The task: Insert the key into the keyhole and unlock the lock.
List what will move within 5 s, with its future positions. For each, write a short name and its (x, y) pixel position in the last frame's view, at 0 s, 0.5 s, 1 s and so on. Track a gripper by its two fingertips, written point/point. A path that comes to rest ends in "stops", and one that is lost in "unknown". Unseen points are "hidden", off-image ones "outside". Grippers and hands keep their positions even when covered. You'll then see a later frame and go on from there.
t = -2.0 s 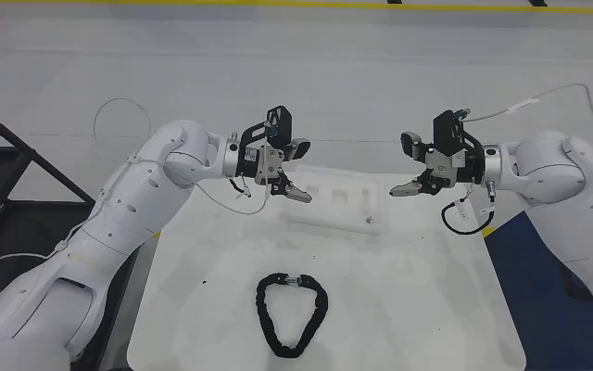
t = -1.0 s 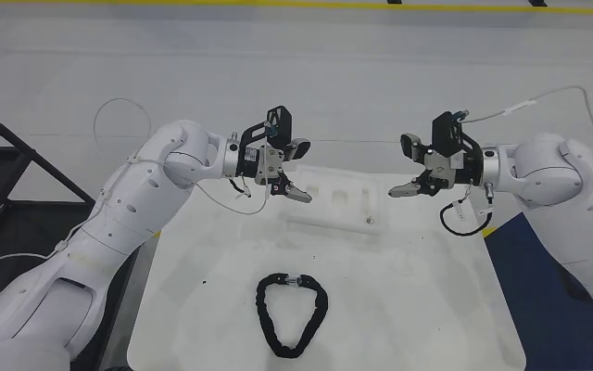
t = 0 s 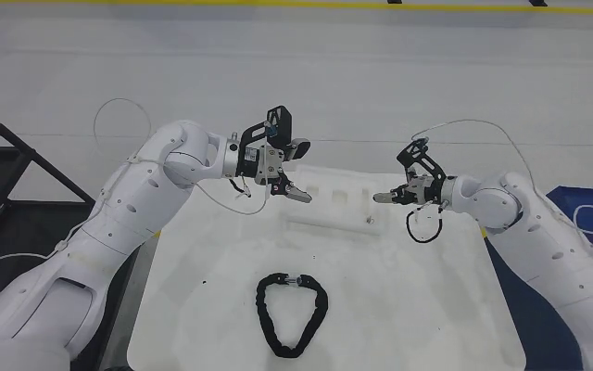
small silver key: (369, 220) (369, 220) (369, 220) (369, 220) (369, 220) hidden hidden hidden hidden (365, 217) (363, 208)
robot's right gripper: (373, 199)/(402, 173) (362, 206)/(396, 191) (354, 209)/(390, 200) (352, 209)/(386, 203) (351, 213)/(386, 206) (342, 223)/(381, 216) (348, 221)/(377, 218) (356, 220)/(374, 219) (363, 219)/(371, 219) (366, 219)/(367, 219) (367, 209)/(368, 209)

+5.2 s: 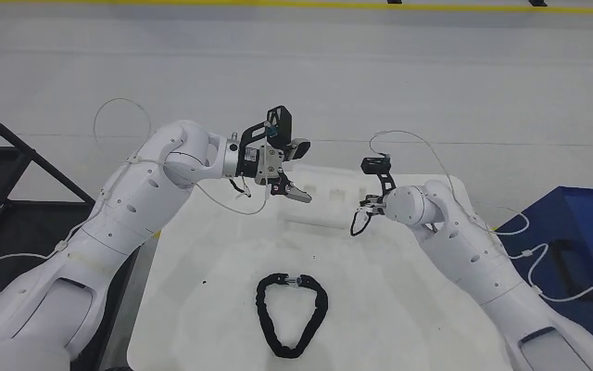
small silver key: (362, 205) (374, 196) (399, 188) (410, 185) stops
robot's left gripper: (309, 147)/(310, 204) (309, 147)/(310, 204) (309, 147)/(310, 204) (309, 147)/(310, 204) (313, 163)/(315, 219) (312, 196)/(312, 248) (312, 231)/(305, 283) (302, 245)/(288, 296) (300, 247)/(287, 298) (296, 255)/(283, 308) (299, 261)/(287, 306)
robot's right gripper: (362, 204)/(363, 204) (369, 195)/(371, 195) (410, 182)/(411, 183) stops

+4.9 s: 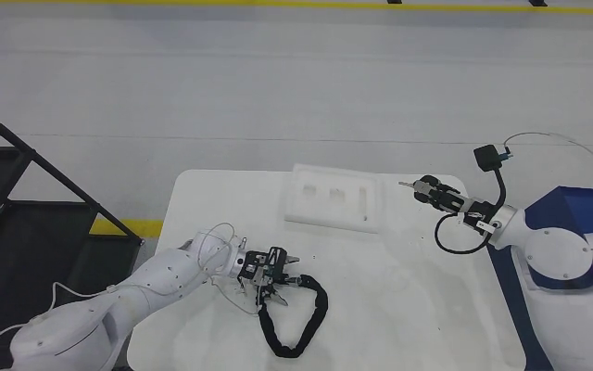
small silver key: (410, 185) (410, 185) (410, 185) (392, 207) (375, 219) (376, 217) (373, 222) (371, 227) (368, 232) stops
black sleeved chain lock: (292, 313) (293, 311) (294, 308) (307, 289) (322, 250) (329, 255) (333, 253) (336, 251) stops
robot's left gripper: (298, 258)/(285, 308) (298, 282)/(297, 285) (306, 269)/(306, 271) (322, 258)/(321, 260) (336, 243)/(335, 245) (342, 237)/(341, 239) (344, 237)/(344, 239) (351, 230)/(351, 232) (355, 232)/(355, 234) stops
robot's right gripper: (413, 183)/(414, 183) (413, 183)/(414, 183) (413, 183)/(414, 183) (394, 204)/(395, 204) (377, 216)/(377, 216) (378, 213)/(379, 213) (377, 218)/(378, 217) (369, 234)/(370, 234) (368, 229)/(369, 228) stops

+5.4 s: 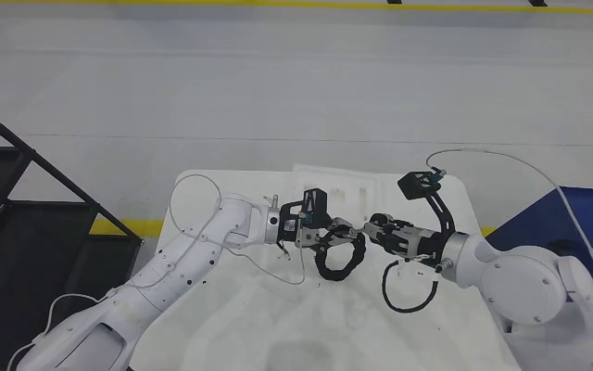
robot's right gripper: (364, 225)/(365, 225) (365, 224)/(366, 224) (361, 225)/(363, 224) (359, 222)/(360, 222) (357, 225)/(358, 224) (355, 228)/(355, 228) (351, 232)/(351, 231) (343, 232)/(361, 227) (341, 253)/(383, 216) (350, 277)/(379, 219) (348, 277)/(376, 218)

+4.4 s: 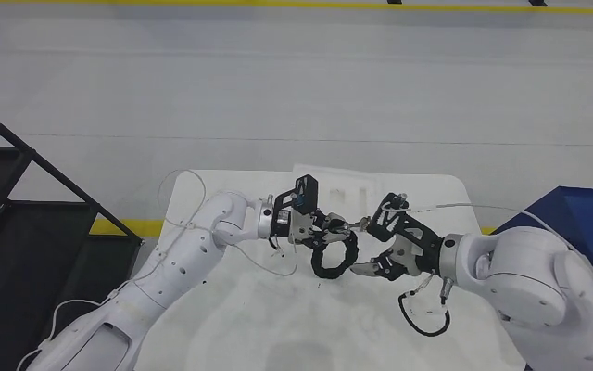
small silver key: (360, 224) (357, 225) (355, 223) (353, 222) (354, 227) (354, 231) (353, 234) (355, 235) stops
robot's right gripper: (351, 272)/(383, 216) (350, 276)/(380, 219) (346, 294)/(363, 222) (341, 303)/(355, 230) (354, 287)/(363, 211) (351, 252)/(355, 221) (352, 241)/(354, 228) (350, 239)/(354, 226) (354, 252)/(365, 223) (355, 235)/(355, 234) (351, 244)/(359, 223)

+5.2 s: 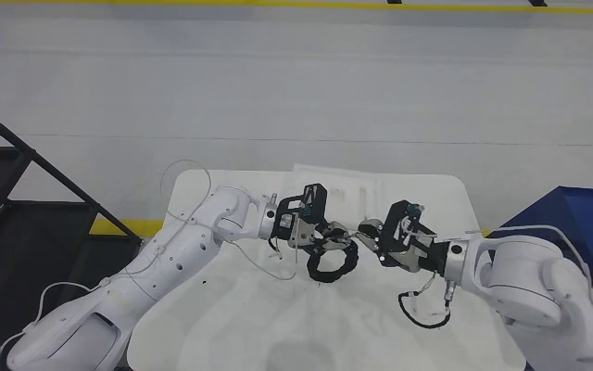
small silver key: (358, 236) (358, 237) (359, 236) (362, 235) (364, 235) (356, 230) (337, 247) (331, 283) (349, 304) stops
black sleeved chain lock: (332, 258) (332, 258) (331, 256) (336, 258) (339, 259) (340, 260) (339, 268) (338, 285) stops
robot's left gripper: (349, 242)/(349, 243) (347, 239)/(347, 241) (347, 237)/(347, 239) (350, 237)/(350, 239) (354, 239)/(353, 241) (345, 229)/(345, 231) (324, 249)/(324, 251) (327, 282)/(326, 285) (336, 245)/(329, 293) (332, 187)/(327, 243) (307, 140)/(308, 196)
robot's right gripper: (356, 233)/(356, 232) (357, 237)/(358, 236) (359, 241)/(371, 223) (362, 276)/(384, 222) (344, 264)/(354, 236) (359, 249)/(359, 248) (369, 272)/(374, 261) (367, 280)/(387, 232) (367, 282)/(383, 230) (376, 256)/(386, 201) (401, 211)/(412, 155)

